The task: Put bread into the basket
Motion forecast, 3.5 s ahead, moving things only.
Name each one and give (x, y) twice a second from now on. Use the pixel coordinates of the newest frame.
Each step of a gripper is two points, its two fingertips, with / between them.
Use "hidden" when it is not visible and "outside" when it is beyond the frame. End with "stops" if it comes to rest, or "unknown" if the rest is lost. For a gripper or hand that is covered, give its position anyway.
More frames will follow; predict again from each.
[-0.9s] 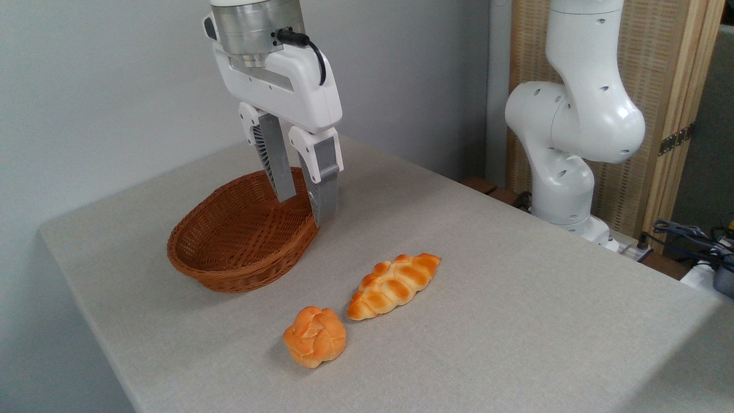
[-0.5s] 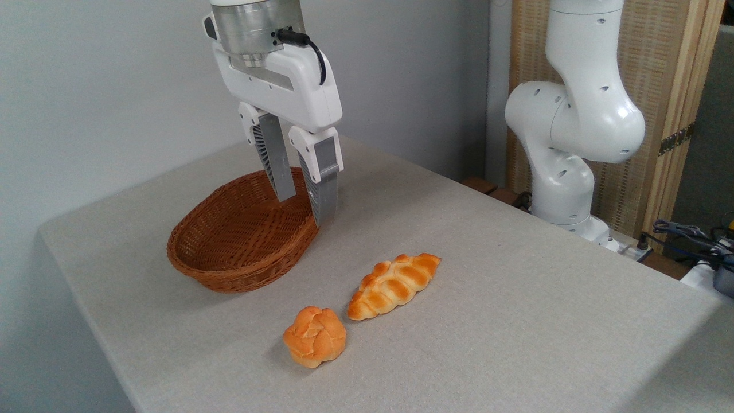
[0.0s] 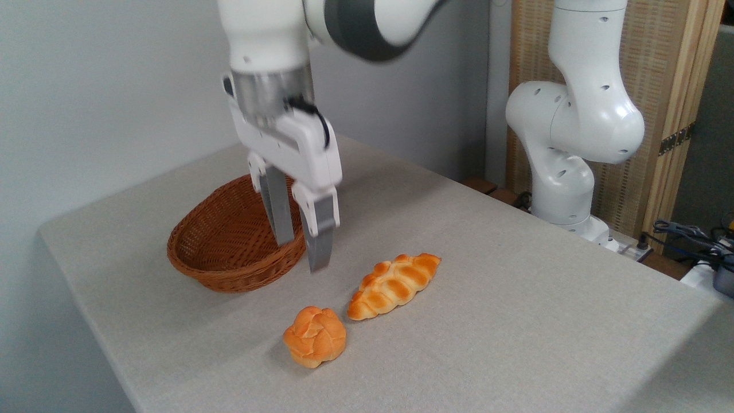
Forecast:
round knotted bread roll: (314, 336) (314, 336) (313, 340) (304, 333) (257, 273) (228, 238) stops
robot gripper: (284, 242)/(319, 268) (306, 325)/(338, 353) (307, 329)/(334, 356) (299, 317)/(318, 333) (251, 259)/(268, 273) (219, 224)/(239, 242) (222, 219)/(252, 244) (259, 198)/(296, 224)

